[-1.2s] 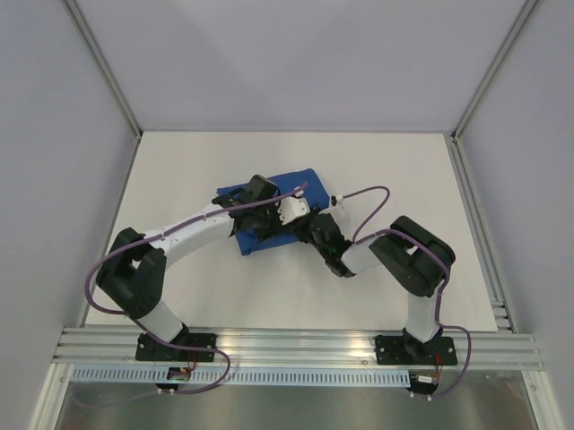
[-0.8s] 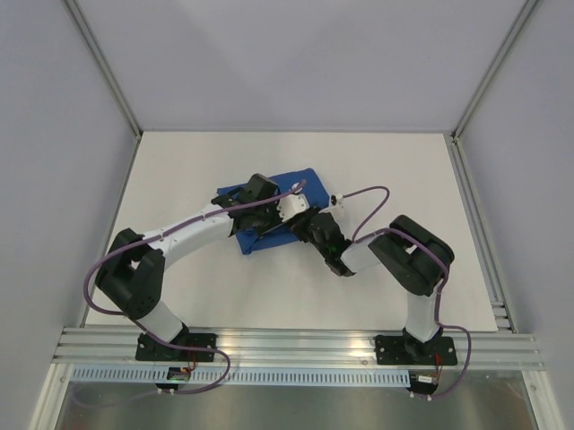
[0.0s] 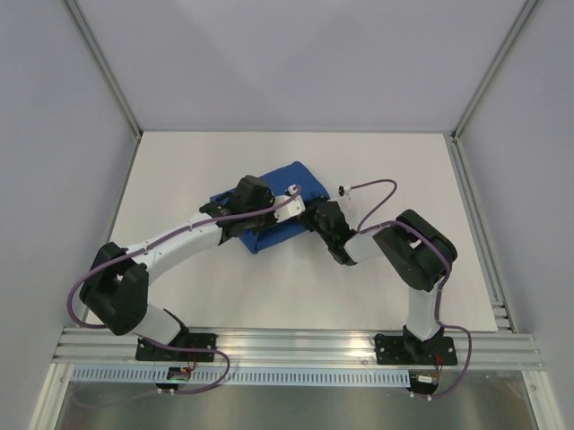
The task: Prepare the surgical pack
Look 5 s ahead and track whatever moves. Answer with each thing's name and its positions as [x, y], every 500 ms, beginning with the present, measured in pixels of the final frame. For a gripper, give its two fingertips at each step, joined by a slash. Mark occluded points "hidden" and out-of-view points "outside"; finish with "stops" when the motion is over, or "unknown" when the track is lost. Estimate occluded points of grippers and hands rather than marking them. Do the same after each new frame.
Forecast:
blue cloth-wrapped surgical pack: [274, 207] [274, 209] [274, 213] [274, 214] [274, 221] [275, 222] [276, 223] [277, 223] stops
robot's left gripper: [269, 217]/[269, 217] [271, 226]/[271, 226] [272, 235]/[272, 237] [270, 236]/[270, 238] [263, 243]/[263, 245] [253, 243]/[253, 261] [258, 237]/[259, 241] [253, 246]/[255, 250] [246, 239]/[249, 248] [218, 214]/[228, 229] [203, 221]/[215, 236]
robot's right gripper: [293, 204]/[294, 205] [317, 209]/[318, 211] [332, 186]/[347, 197] [324, 207]/[326, 208] [328, 226]/[328, 226] [327, 228]/[338, 233] [320, 211]/[322, 211] [308, 234]/[308, 234] [319, 226]/[330, 228] [314, 209]/[329, 212] [315, 217]/[316, 217]

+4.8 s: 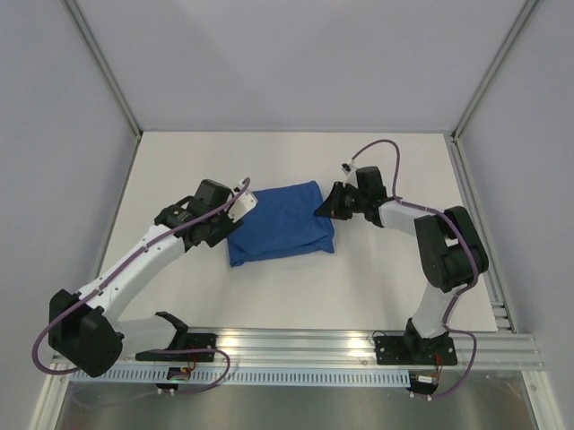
blue cloth-wrapped surgical pack: [278, 224] [290, 222] [350, 220] [415, 229] [443, 241] [443, 245] [443, 245] [443, 245] [443, 245] [446, 245] [452, 245]
robot's left gripper: [205, 219]/[217, 233] [201, 222]/[213, 237] [200, 222]/[213, 237] [199, 221]/[212, 236] [197, 221]/[210, 236] [197, 225]/[212, 243] [201, 228]/[216, 247] [198, 231]/[214, 248] [196, 234]/[212, 251] stops
robot's right gripper: [315, 214]/[317, 214] [323, 216]/[324, 217] [385, 223]/[385, 224] [459, 261]/[459, 262] [464, 281]/[464, 282] [477, 276]/[470, 308] [489, 272]/[489, 307] [466, 242]/[476, 269] [383, 216]/[385, 217] [405, 230]/[406, 230] [398, 223]/[403, 223]

